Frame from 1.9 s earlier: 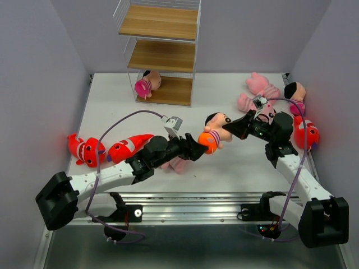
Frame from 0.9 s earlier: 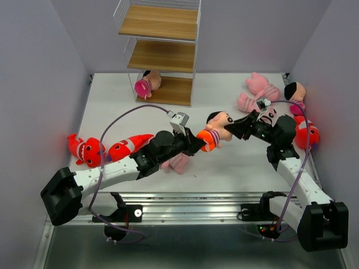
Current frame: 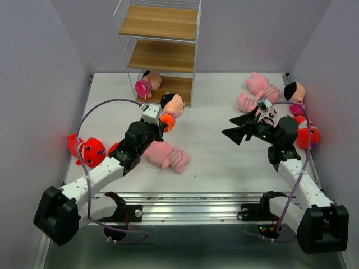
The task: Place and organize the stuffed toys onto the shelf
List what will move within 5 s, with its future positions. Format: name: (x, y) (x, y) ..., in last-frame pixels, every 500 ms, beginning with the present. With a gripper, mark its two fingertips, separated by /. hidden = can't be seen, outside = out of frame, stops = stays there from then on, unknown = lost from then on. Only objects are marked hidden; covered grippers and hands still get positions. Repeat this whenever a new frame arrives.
boy doll with orange shorts: (172, 110) (172, 101) (171, 95) (169, 90) (169, 87) (168, 87) (166, 86) stops
robot's left gripper: (164, 123)/(164, 123) (164, 117)/(164, 117) (165, 105)/(165, 105) (164, 98)/(164, 98) (164, 97)/(164, 97) (162, 96)/(162, 96) (161, 96)/(161, 96) (159, 95)/(162, 95) (155, 96)/(164, 97) (153, 97)/(166, 98) (152, 92)/(168, 94)

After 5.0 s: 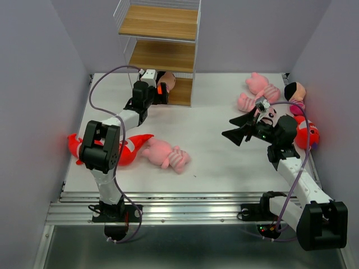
boy doll with pink shorts: (296, 98) (296, 98) (296, 98) hidden hidden hidden hidden hidden hidden (296, 100) (270, 108)
robot's left gripper: (152, 93)/(168, 94) (147, 99)/(164, 101) (135, 107)/(154, 111) (132, 121)/(151, 125) (128, 122)/(147, 125) (129, 123)/(147, 125) (129, 123)/(147, 126) (129, 123)/(147, 126) (128, 124)/(147, 126) (136, 122)/(154, 127) (171, 132)/(186, 141)
robot's right gripper: (222, 132)/(229, 121) (222, 136)/(228, 123) (225, 129)/(236, 118) (252, 90)/(270, 85) (271, 91)/(290, 89) (285, 95)/(304, 92) (291, 93)/(309, 90) (291, 94)/(310, 90) (292, 96)/(300, 94) (296, 97)/(297, 97) (278, 91)/(279, 91)

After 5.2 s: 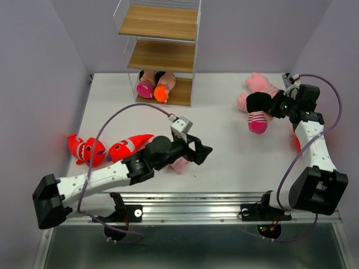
boy doll with pink shorts: (259, 112) (252, 119) (247, 124) (243, 127) (220, 145) (215, 156) (221, 159) (223, 156) (223, 150) (223, 147) (223, 147)
robot's left gripper: (196, 137)/(211, 147) (232, 134)/(250, 146) (238, 133)/(249, 140) (234, 137)/(234, 137) (210, 155)/(210, 155) (203, 166)/(203, 166) (211, 167)/(211, 167) (209, 162)/(211, 166) (191, 144)/(203, 158) (197, 146)/(209, 161) (208, 153)/(209, 154)
robot's right gripper: (261, 107)/(261, 107) (253, 116)/(254, 116) (249, 121)/(249, 121) (246, 122)/(249, 125) (239, 138)/(247, 128) (234, 159)/(235, 138) (232, 161)/(232, 143) (231, 152)/(231, 152) (233, 142)/(233, 142) stops

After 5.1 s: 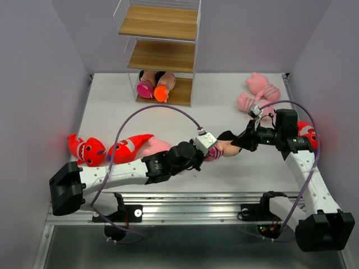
boy doll with pink shorts: (223, 147) (201, 138) (184, 128) (172, 116) (179, 103) (182, 92) (183, 87) stops
robot's left gripper: (209, 153)/(209, 153) (192, 149)/(192, 149) (170, 137)/(170, 137) (166, 127)/(166, 127) (174, 114)/(174, 114) (178, 103)/(179, 103) (179, 97)/(180, 97) (181, 97)/(181, 97) (180, 94)/(181, 94) (181, 92)/(182, 92) (179, 95)/(181, 95)
robot's right gripper: (230, 142)/(230, 142) (225, 145)/(230, 134) (224, 137)/(233, 127) stops

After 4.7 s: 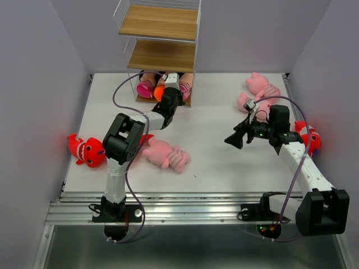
pink striped plush animal: (166, 155) (166, 155) (166, 155) (166, 155) (166, 155) (166, 155) (166, 155) (166, 155) (167, 155) (169, 155) (193, 140)
robot's left gripper: (181, 94)/(182, 94) (175, 96)/(185, 96) (172, 99)/(187, 98) (167, 100)/(182, 100) (128, 92)/(149, 92) (111, 120)/(133, 119) (102, 121)/(125, 119) (102, 121)/(124, 119) (102, 121)/(124, 119) (107, 120)/(129, 119) (151, 119)/(166, 124)
robot's right gripper: (224, 140)/(233, 129) (224, 140)/(232, 129) (224, 140)/(232, 129) (224, 140)/(233, 129) (225, 157)/(226, 140) (209, 164)/(207, 147) (186, 155)/(186, 139) (169, 155)/(174, 141) (157, 158)/(165, 143) (165, 150)/(165, 150) (206, 118)/(206, 118)

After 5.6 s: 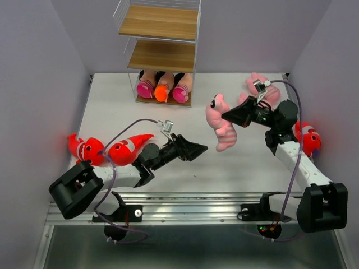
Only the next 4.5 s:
pink striped plush animal: (222, 122) (222, 130) (223, 131) (217, 129) (209, 133) (208, 137) (211, 138) (214, 131) (212, 133) (212, 134)
robot's left gripper: (200, 144)/(207, 146) (211, 138)/(217, 141) (224, 137)/(229, 140) (220, 137)/(220, 137) (200, 142)/(200, 142) (207, 144)/(207, 144) (190, 143)/(206, 148) (186, 149)/(194, 149) (197, 141)/(200, 141) (199, 142)/(200, 142)
robot's right gripper: (220, 115)/(220, 115) (222, 121)/(222, 121) (222, 121)/(222, 121) (221, 120)/(225, 111) (215, 123)/(222, 110) (209, 132)/(217, 121) (214, 129)/(215, 129) (219, 120)/(220, 119) (218, 122)/(218, 121) (218, 125)/(218, 123)

